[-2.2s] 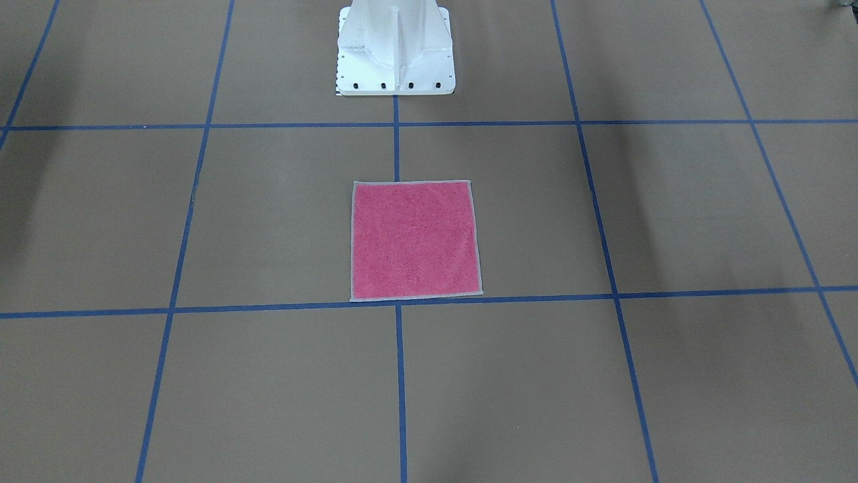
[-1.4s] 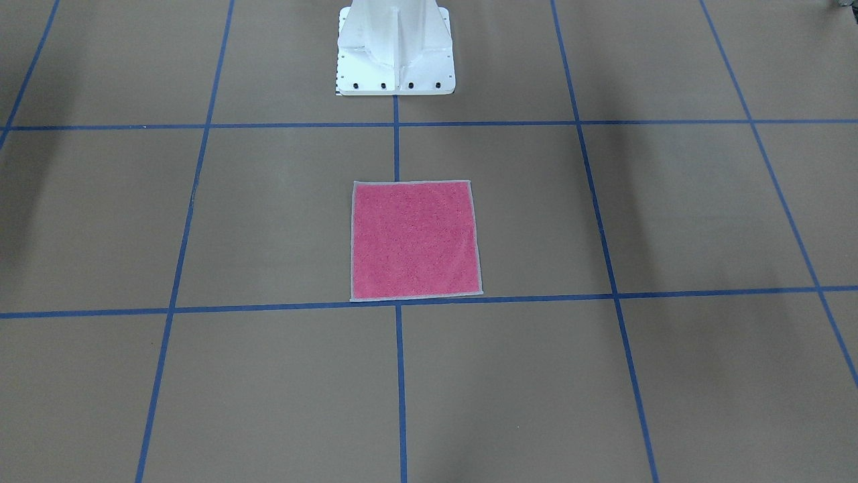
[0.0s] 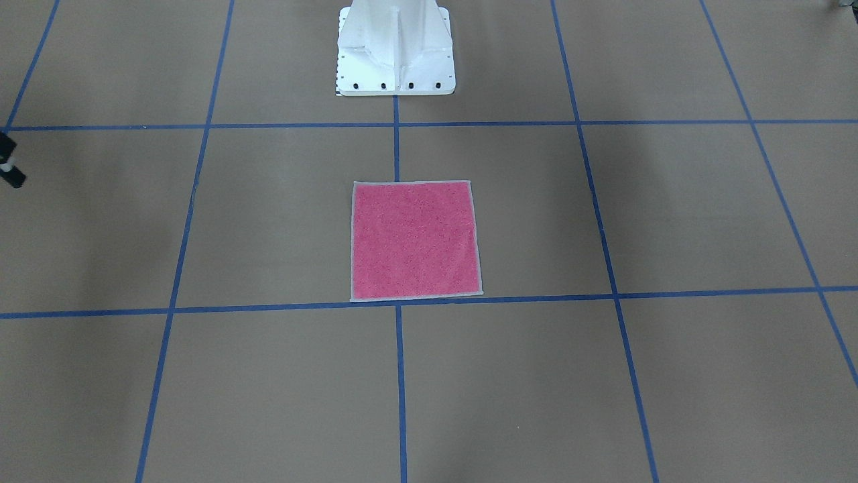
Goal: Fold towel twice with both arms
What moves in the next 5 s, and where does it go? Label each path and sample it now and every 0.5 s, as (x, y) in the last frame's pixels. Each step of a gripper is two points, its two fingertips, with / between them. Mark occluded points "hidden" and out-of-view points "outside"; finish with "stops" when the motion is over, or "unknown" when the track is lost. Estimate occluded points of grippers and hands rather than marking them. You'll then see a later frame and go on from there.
robot's left gripper: outside (829, 206)/(779, 188) (696, 202)/(656, 192) (590, 192)/(555, 188) (536, 182)/(502, 179) (522, 177)/(488, 173) (520, 176)/(485, 172) (520, 177)/(485, 172) (522, 178)/(487, 174) (518, 179)/(484, 176) (496, 173)/(468, 173)
robot's right gripper: (22, 184)/outside (166, 194)/(112, 197) (256, 185)/(210, 183) (305, 172)/(268, 165) (345, 173)/(315, 163) (358, 183)/(336, 172) (362, 188)/(345, 179) (363, 191)/(353, 185) (361, 191)/(356, 187) stops

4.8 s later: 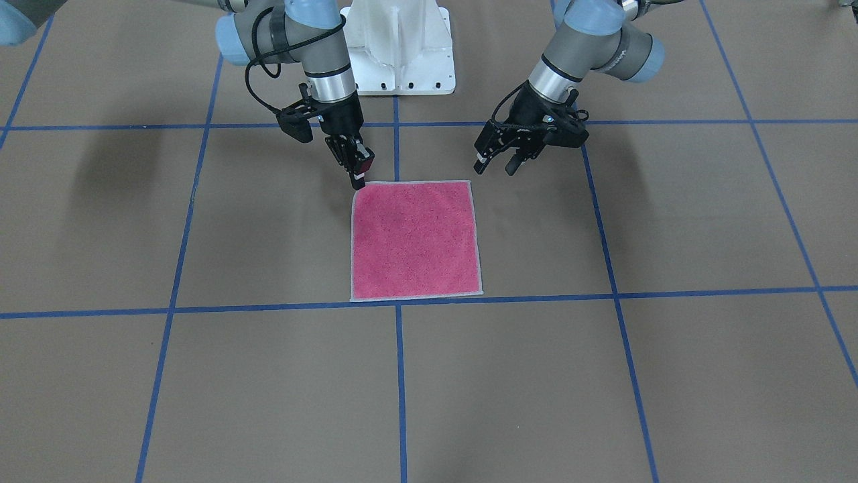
robot's left gripper: (508, 175)/(477, 173) (485, 178)/(459, 180) (480, 187)/(456, 191) (477, 189)/(453, 193) (474, 189)/(450, 194) (469, 185)/(445, 189) (465, 187)/(441, 191) (463, 186)/(438, 189) (458, 184)/(433, 187) (456, 186)/(432, 190) (446, 190)/(420, 194)

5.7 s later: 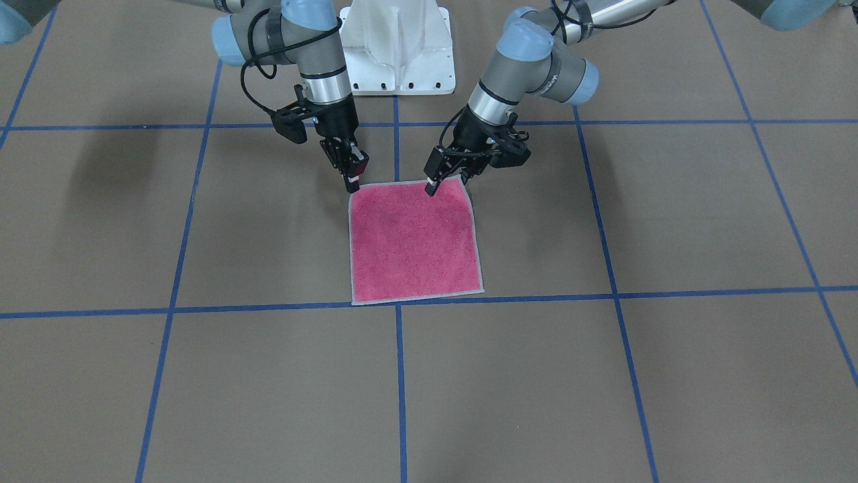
robot's left gripper: (454, 192)/(429, 196) (460, 188)/(437, 191) (455, 188)/(438, 189) (455, 187)/(442, 188) (464, 182)/(453, 183) (460, 179)/(450, 180) (457, 179)/(453, 179) (454, 175)/(453, 175) (446, 164)/(445, 164) (449, 178)/(449, 178) (448, 204)/(447, 204)
robot's right gripper: (354, 192)/(354, 192) (354, 191)/(354, 191) (354, 192)/(354, 192) (353, 192)/(353, 192) (353, 192)/(353, 192) (353, 192)/(353, 192) (354, 192)/(354, 192) (357, 183)/(357, 183) (358, 161)/(358, 161) (346, 188)/(346, 188) (342, 201)/(342, 201)

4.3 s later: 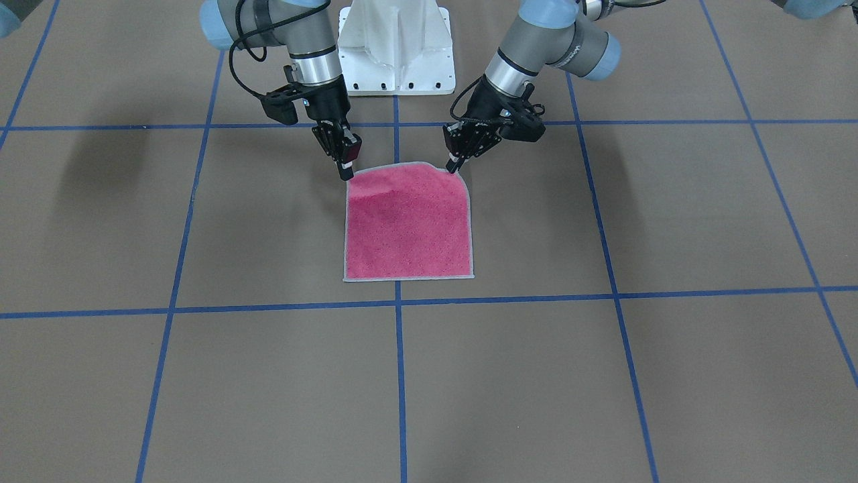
pink and grey towel: (409, 223) (409, 230) (409, 237) (408, 242) (408, 243) stops
robot's left gripper: (450, 173)/(449, 173) (447, 195)/(447, 195) (455, 219)/(454, 219) (458, 227)/(458, 227) (454, 234)/(454, 234) (459, 240)/(459, 240) (459, 244)/(458, 244) (458, 251)/(458, 252) (461, 256)/(460, 256) (468, 255)/(454, 258) (476, 236)/(438, 241)
robot's right gripper: (348, 179)/(348, 179) (343, 199)/(343, 199) (341, 214)/(341, 214) (337, 226)/(337, 226) (338, 230)/(338, 230) (346, 242)/(346, 242) (345, 248)/(345, 248) (342, 252)/(342, 252) (340, 254)/(340, 254) (350, 261)/(334, 250) (348, 260)/(314, 242)

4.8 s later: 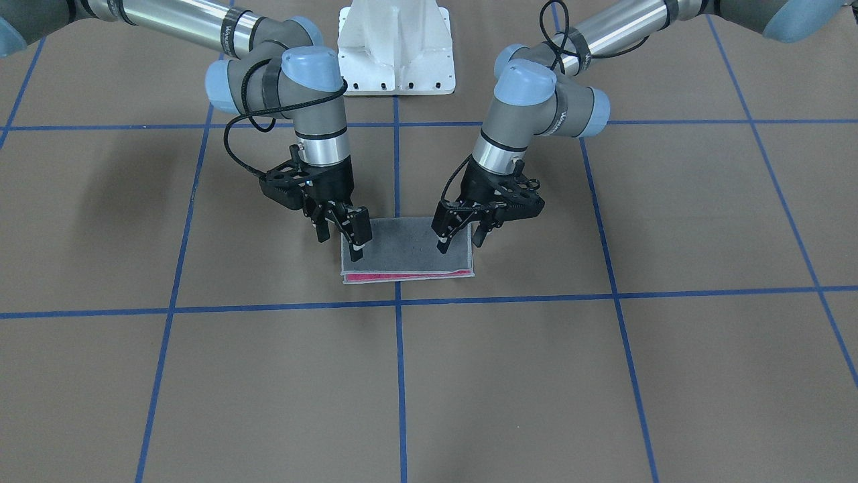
robot's left gripper: (474, 248)/(444, 253) (478, 229)/(440, 232) (476, 223)/(442, 228) (471, 219)/(441, 226) (471, 221)/(443, 227) (469, 225)/(446, 230) (471, 227)/(448, 232) (473, 227)/(450, 232) (467, 230)/(459, 232) (466, 230)/(463, 231) (477, 236)/(477, 236)
robot's right gripper: (355, 260)/(327, 243) (326, 259)/(287, 243) (268, 256)/(220, 248) (198, 256)/(144, 256) (190, 257)/(135, 257) (189, 257)/(135, 258) (189, 258)/(134, 258) (189, 258)/(134, 258) (190, 258)/(135, 258) (190, 258)/(135, 259) (180, 259)/(125, 259)

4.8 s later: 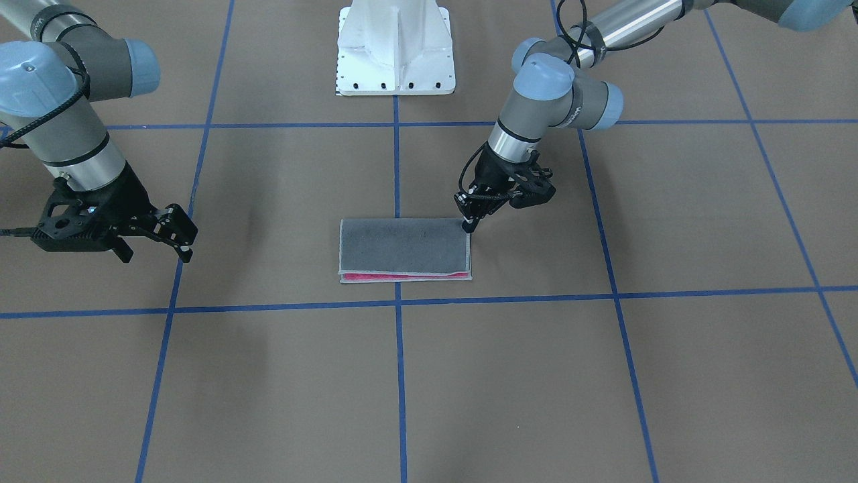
pink and grey towel: (405, 250) (424, 251) (443, 252) (447, 250) (438, 247) (429, 243) stops
robot's left gripper: (467, 232)/(467, 232) (500, 243)/(499, 243) (514, 240)/(514, 240) (462, 234)/(462, 235) (425, 214)/(425, 214) (410, 215)/(410, 215) (406, 218)/(406, 218) (401, 225)/(390, 225) (429, 218)/(384, 218) (530, 200)/(479, 199) (703, 201)/(645, 193)
robot's right gripper: (188, 259)/(133, 259) (168, 259)/(112, 259) (111, 258)/(51, 260) (90, 256)/(29, 259) (89, 256)/(28, 259) (88, 256)/(28, 259) (89, 256)/(28, 259) (89, 256)/(28, 259) (84, 255)/(23, 258) outside outside

